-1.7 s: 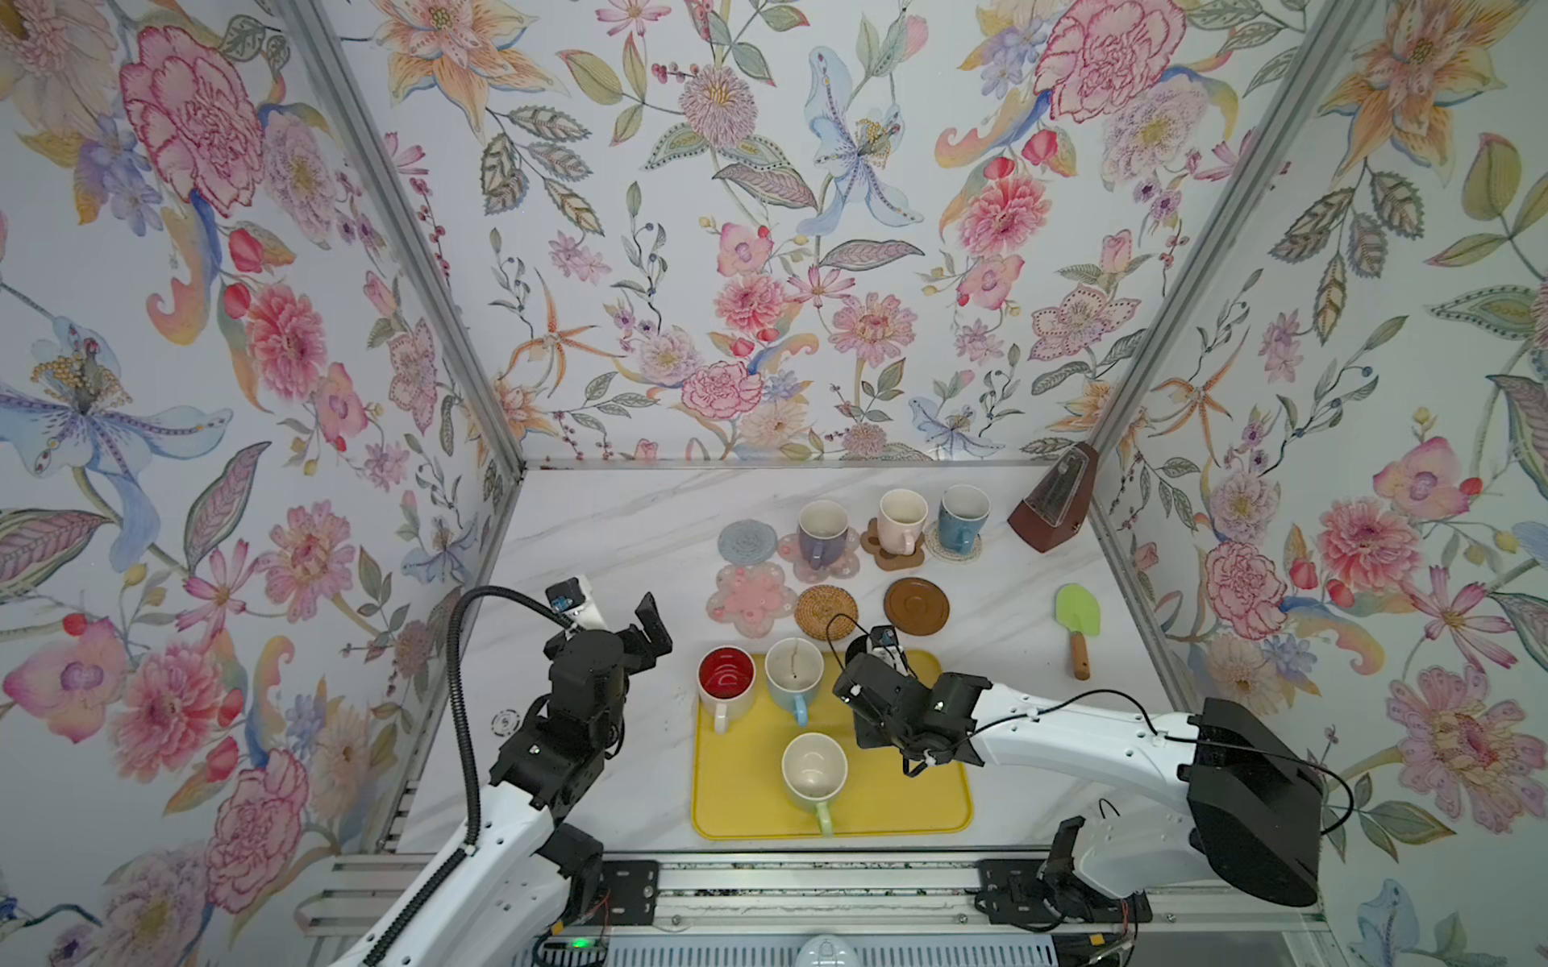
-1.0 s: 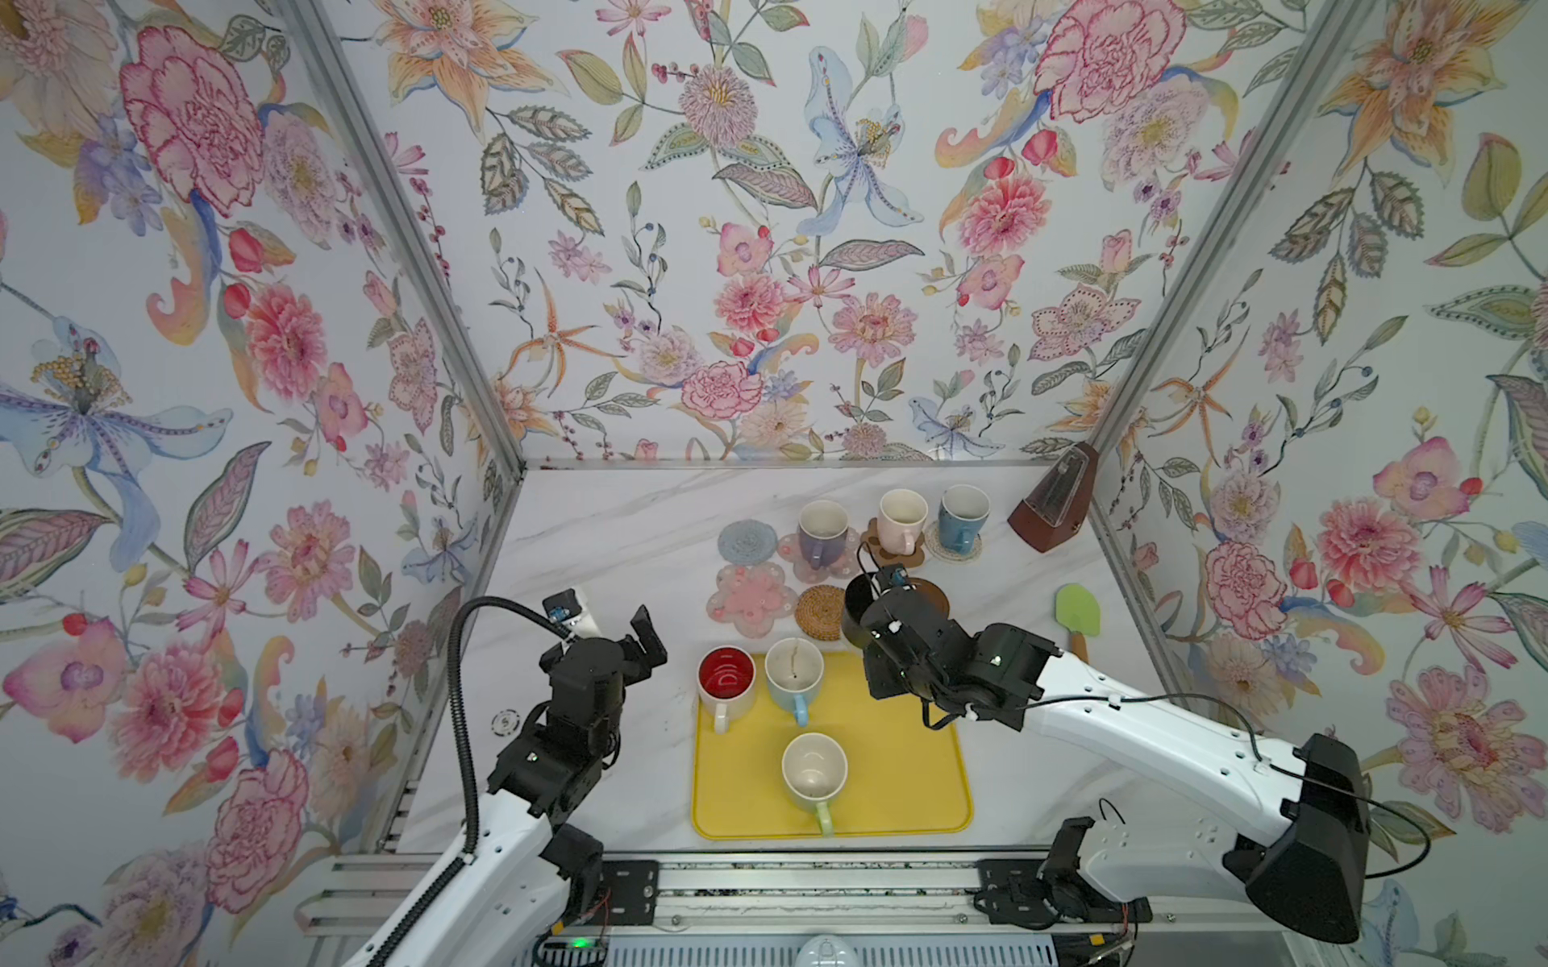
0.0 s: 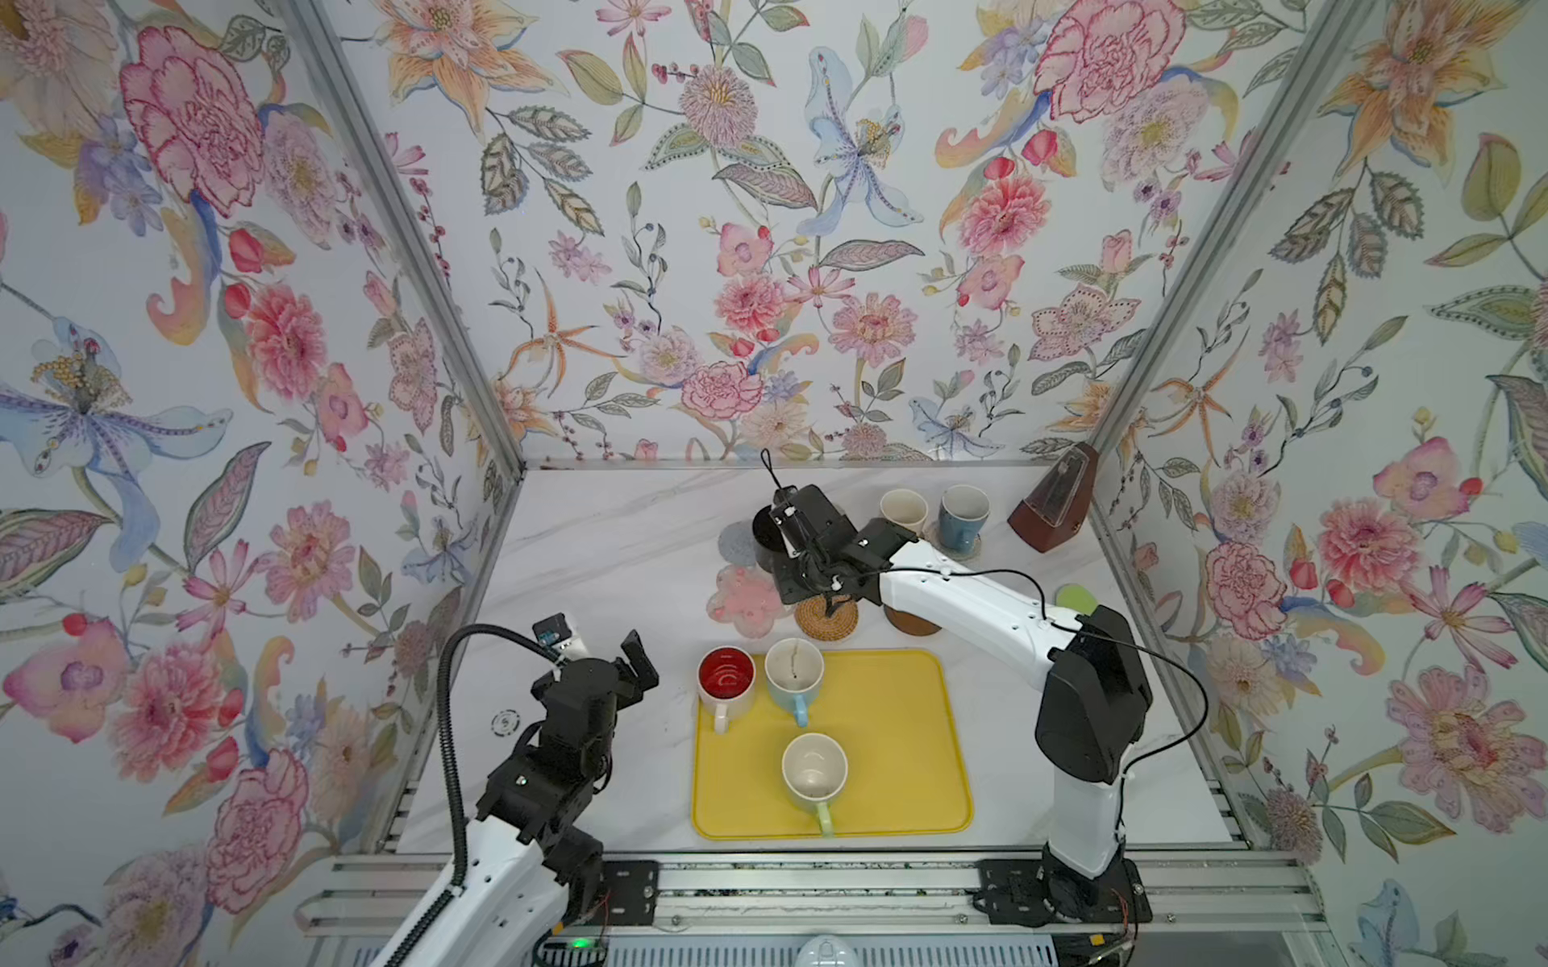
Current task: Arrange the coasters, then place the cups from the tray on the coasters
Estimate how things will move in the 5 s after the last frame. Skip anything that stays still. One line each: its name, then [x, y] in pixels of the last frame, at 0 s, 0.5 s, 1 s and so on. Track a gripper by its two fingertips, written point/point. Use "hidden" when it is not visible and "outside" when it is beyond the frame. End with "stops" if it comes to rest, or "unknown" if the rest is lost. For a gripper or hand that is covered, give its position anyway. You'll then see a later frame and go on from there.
black mug: [776, 534] [759, 517] [752, 515] stops
robot's left gripper: [573, 660]/[635, 635] [568, 668]/[630, 641] [567, 671]/[630, 643] [567, 672]/[630, 644] [566, 673]/[629, 645] [565, 674]/[628, 646] [564, 675]/[627, 647] [562, 677]/[625, 649] [564, 675]/[627, 646] [589, 672]/[649, 648] [637, 690]/[688, 678]
robot's right gripper: [786, 573]/[794, 571] [766, 553]/[773, 550] [755, 548]/[762, 545] [754, 544]/[761, 542] [751, 542]/[758, 540] [750, 545]/[757, 543] [740, 540]/[762, 534] [731, 500]/[780, 485] [797, 547]/[856, 530] [858, 575]/[920, 572] [863, 569]/[924, 569]

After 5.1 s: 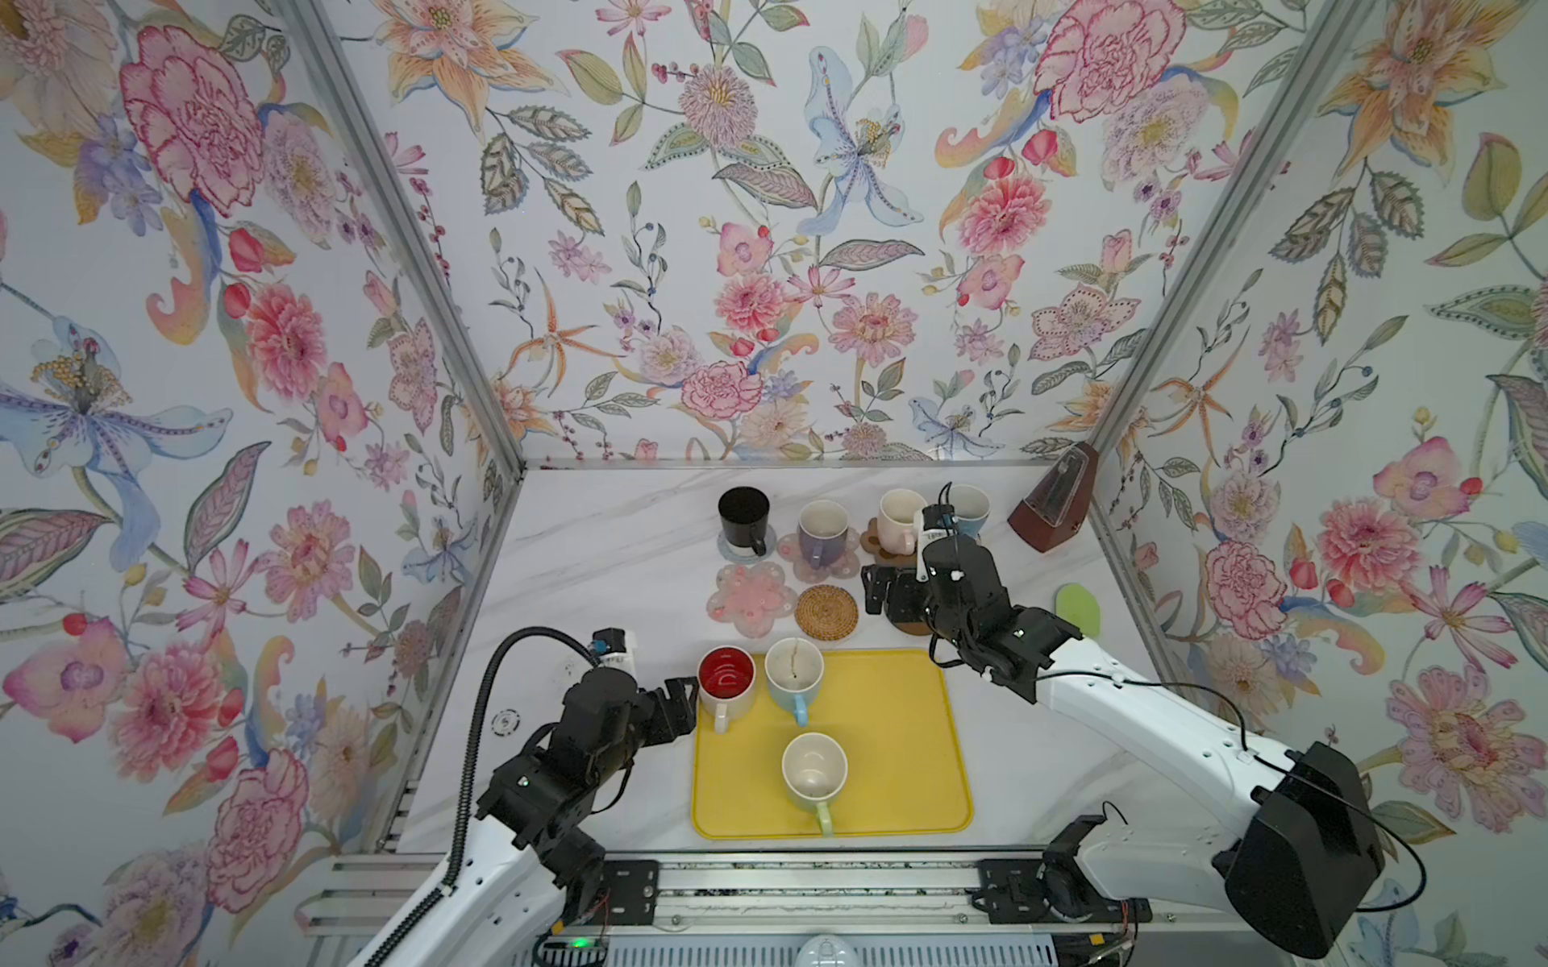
white mug with red interior: [726, 679] [726, 679] [726, 679] [726, 679] [726, 679] [716, 667] [716, 592] [733, 578] [743, 575] stops
robot's left gripper: [648, 693]/[699, 684] [677, 712]/[728, 714] [690, 722]/[739, 727] [700, 721]/[738, 727] [708, 723]/[726, 725] [702, 713]/[713, 715] [702, 636]/[713, 637] [723, 614]/[733, 616] [731, 608]/[741, 610] stops
robot's right gripper: [864, 571]/[925, 571] [869, 568]/[929, 570] [868, 569]/[928, 572] [868, 576]/[927, 579] [868, 582]/[927, 585] [868, 585]/[927, 589] [874, 588]/[933, 592] [887, 588]/[947, 593] [891, 596]/[951, 601] stops

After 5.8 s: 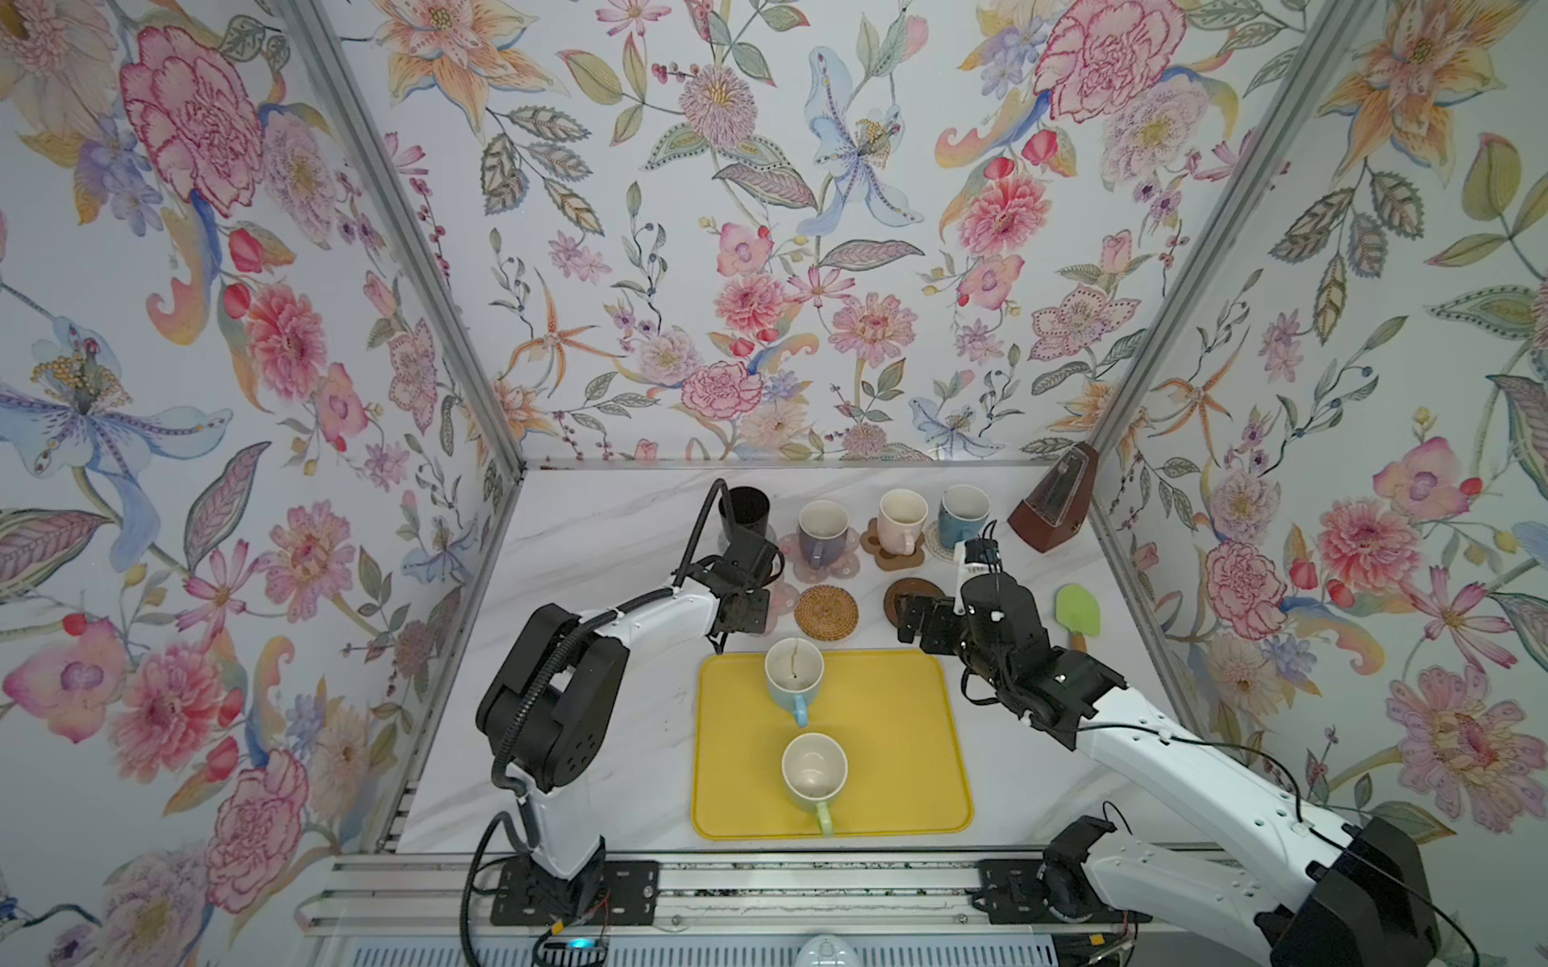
light blue mug: [793, 674] [793, 674] [793, 674] [793, 674] [793, 674] [793, 674] [793, 674] [793, 674] [796, 670] [798, 667] [824, 637]
robot's left gripper: [735, 608]/[746, 609] [714, 593]/[763, 597] [651, 612]/[714, 607] [624, 643]/[684, 628] [618, 642]/[678, 625] [614, 645]/[675, 627] stops
robot's right gripper: [897, 598]/[957, 604] [898, 600]/[958, 606] [898, 610]/[958, 616] [846, 643]/[907, 640] [801, 679]/[861, 667] [785, 707]/[839, 691] [788, 706]/[826, 695] [797, 705]/[819, 698] [798, 703]/[819, 696] [804, 698]/[813, 695] [818, 689]/[825, 686]

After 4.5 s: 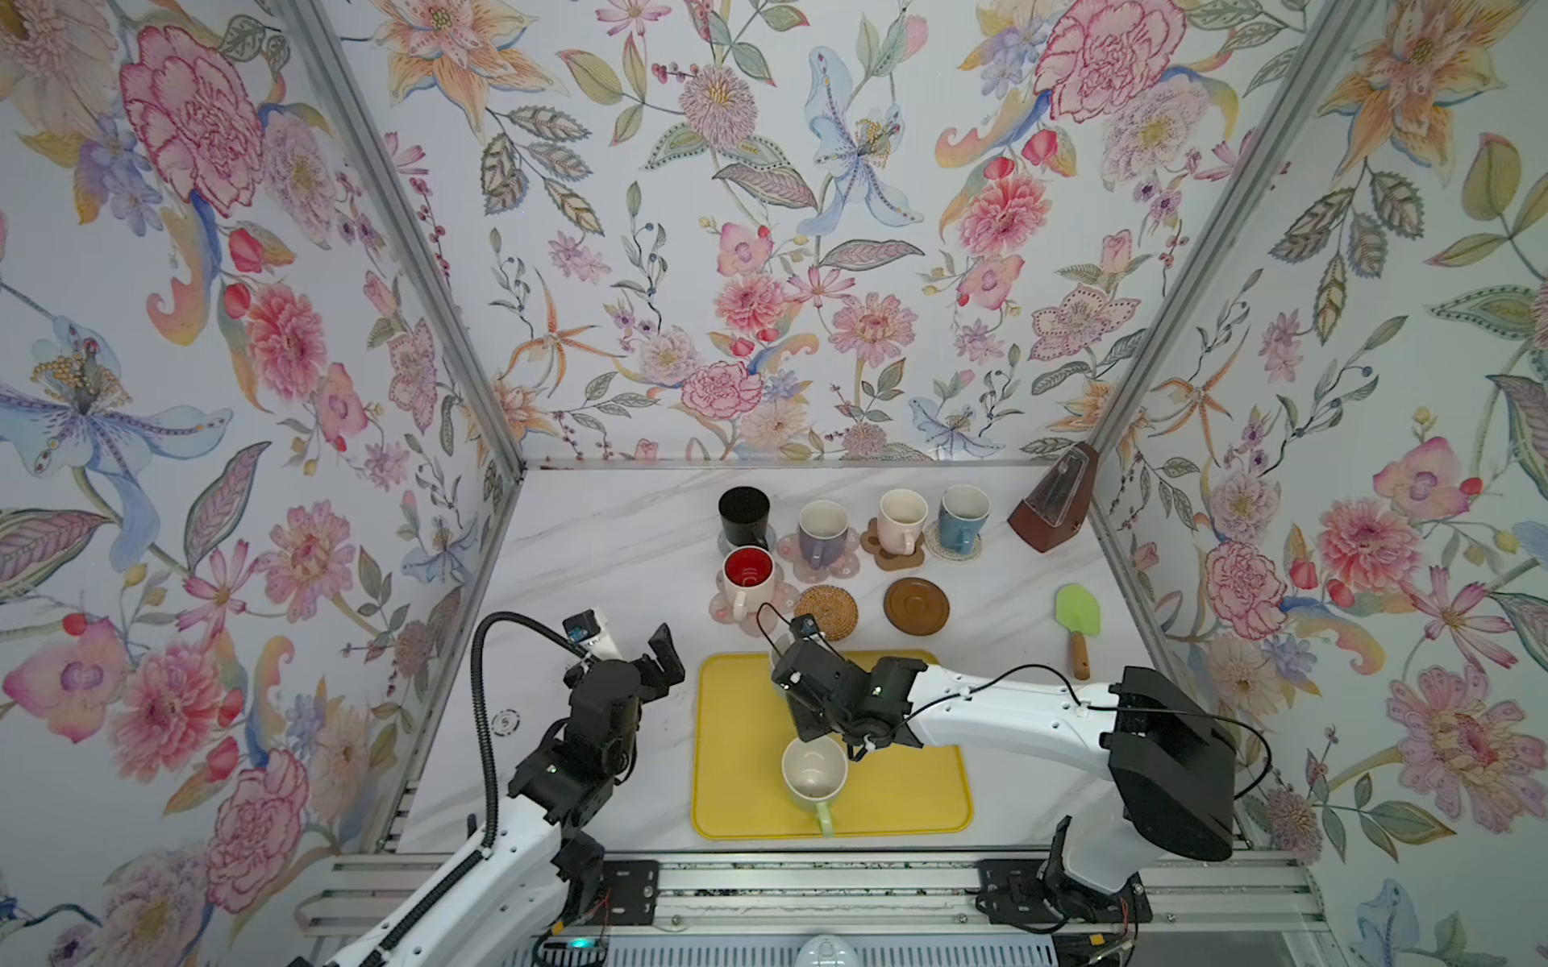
light blue mug: [798, 667] [824, 637] [850, 606] [847, 583] [838, 585] stops
robot's right gripper: [804, 698]/[813, 695] [818, 689]/[825, 686] [856, 637]/[863, 635] [849, 614]/[857, 612] [841, 616]/[848, 615] [835, 620]/[842, 618] [836, 619]/[843, 617] [840, 618]/[847, 617] [831, 619]/[856, 614] [830, 602]/[885, 596] [856, 626]/[916, 624]

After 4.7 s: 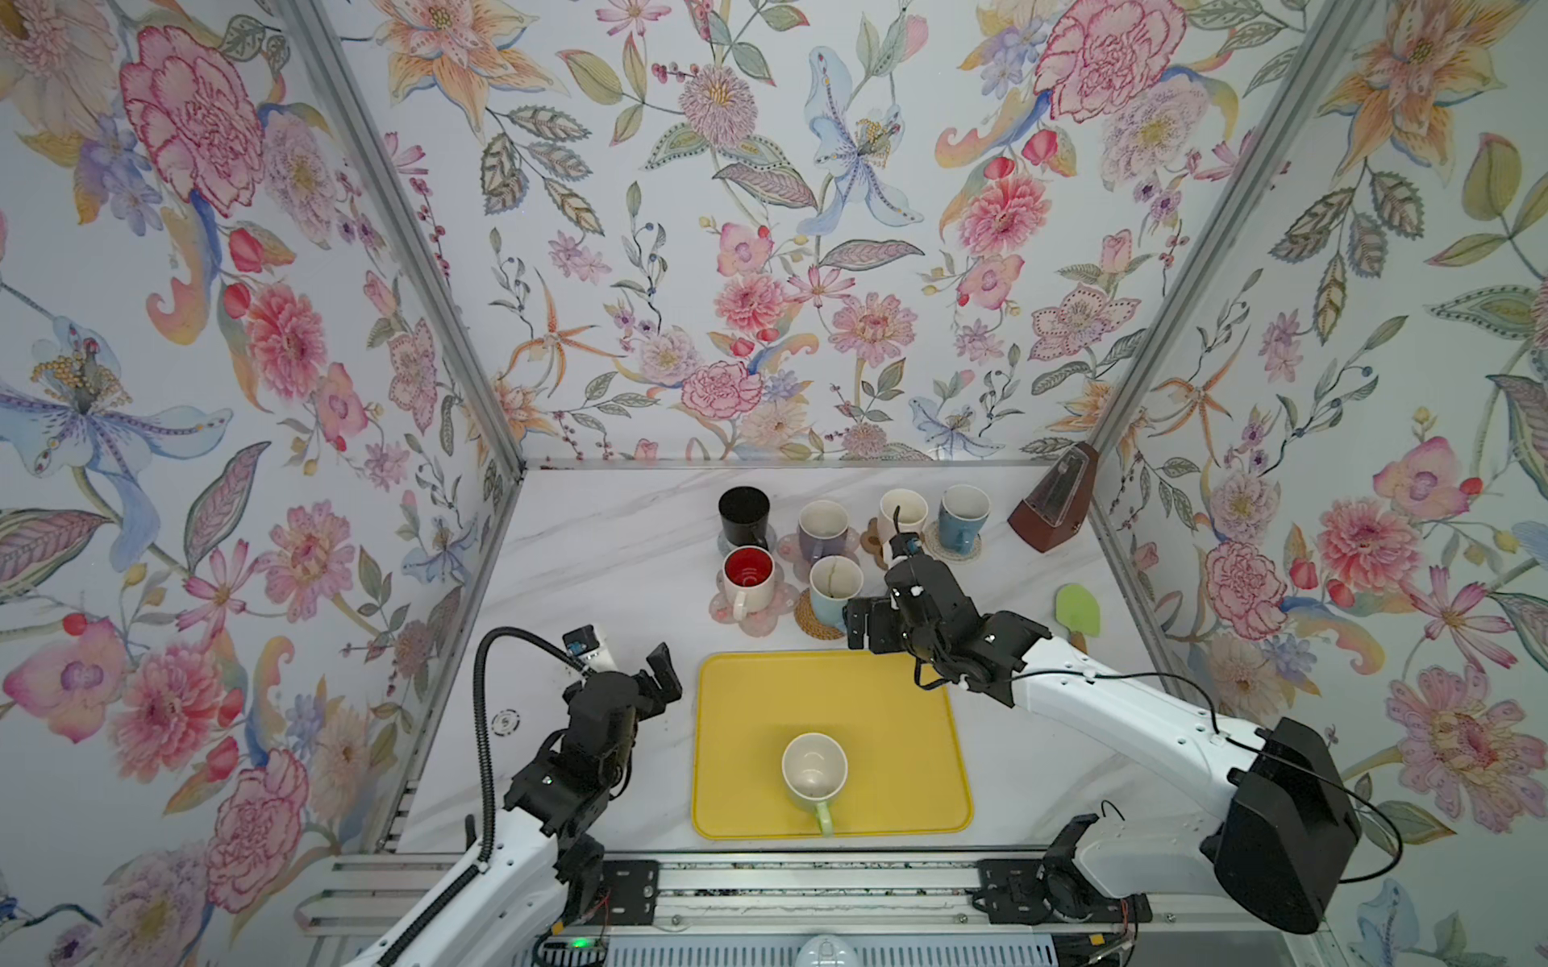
light green mug: [815, 771] [815, 771] [815, 771] [815, 771] [815, 771] [815, 771] [815, 771] [820, 762] [868, 694] [941, 621] [938, 597]
robot's left gripper: [606, 668]/[665, 647] [608, 668]/[666, 648] [605, 669]/[664, 649] [603, 670]/[662, 650] [602, 675]/[660, 654] [601, 675]/[659, 655] [601, 675]/[659, 654] [601, 675]/[659, 654] [627, 668]/[684, 657] [650, 665]/[706, 662] [652, 664]/[707, 662]
robot's right gripper: [845, 611]/[905, 607] [848, 633]/[908, 631] [829, 714]/[892, 703] [812, 780]/[876, 760] [804, 811]/[868, 786] [815, 815]/[866, 794] [821, 815]/[848, 803] [827, 805]/[835, 801] [866, 738]/[875, 736] [938, 657]/[947, 657] [941, 625]/[949, 625]

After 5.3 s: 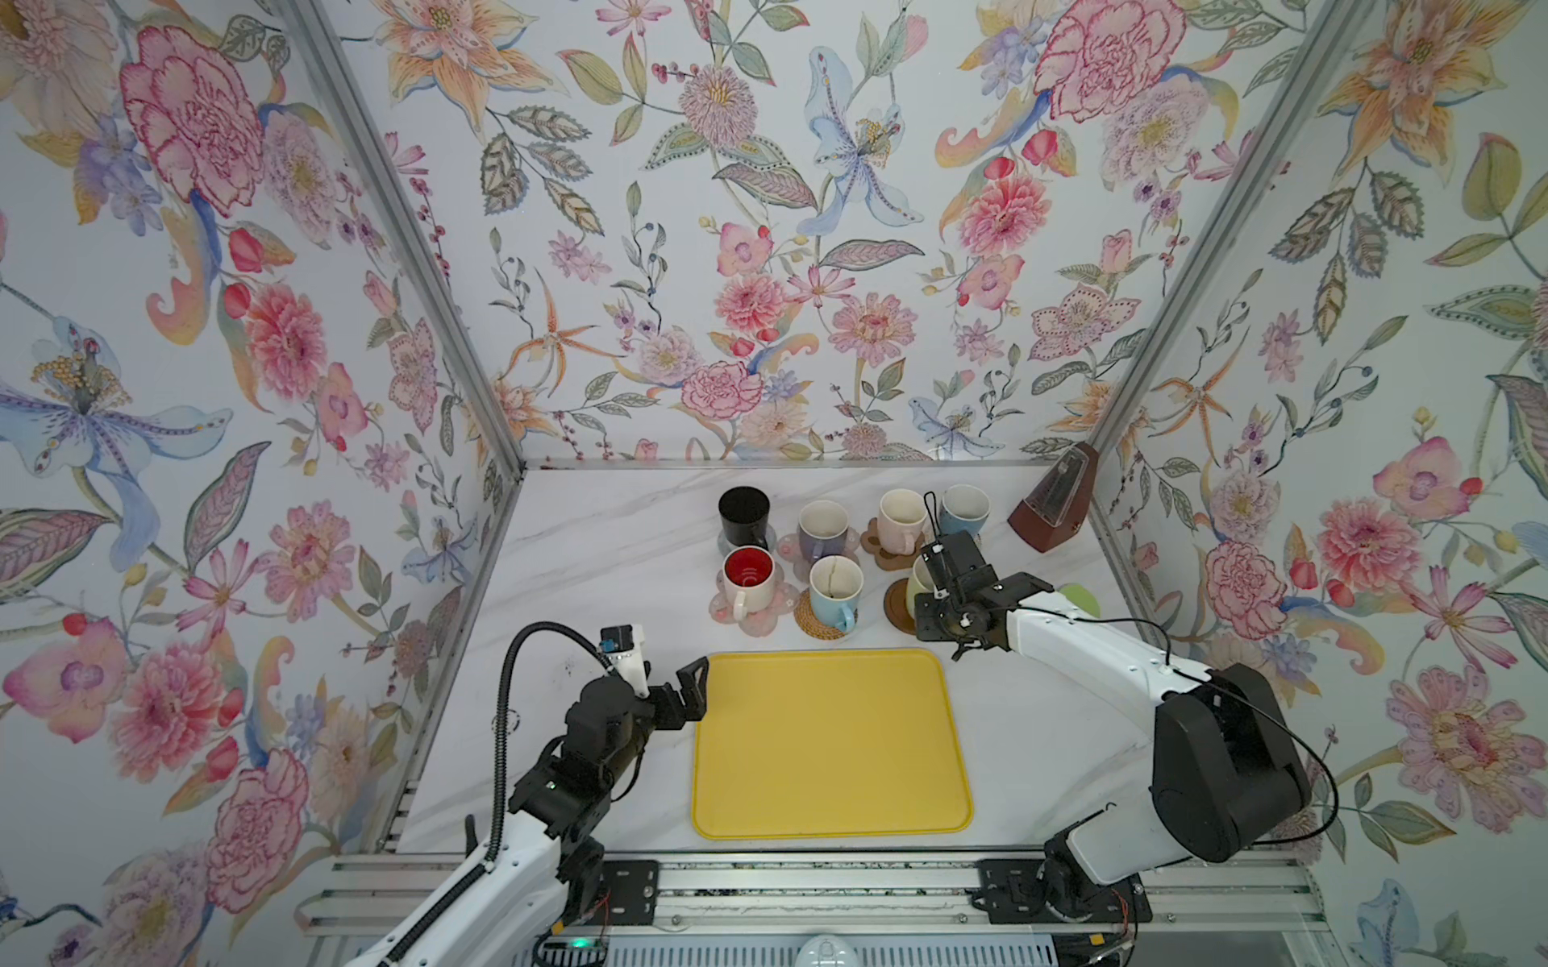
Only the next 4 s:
robot's left gripper: [651, 664]/[706, 662] [645, 664]/[701, 660] [644, 664]/[700, 660] [644, 665]/[700, 660] [643, 665]/[700, 660] [636, 657]/[694, 654] [586, 644]/[652, 630] [525, 656]/[594, 629] [522, 637]/[586, 612]
robot's right gripper: [931, 619]/[939, 619] [923, 612]/[930, 612] [923, 614]/[931, 614] [922, 611]/[930, 611] [910, 606]/[938, 606] [938, 581]/[1001, 587] [1010, 629]/[1079, 646] [1024, 621]/[1091, 639] [1019, 609]/[1084, 624]

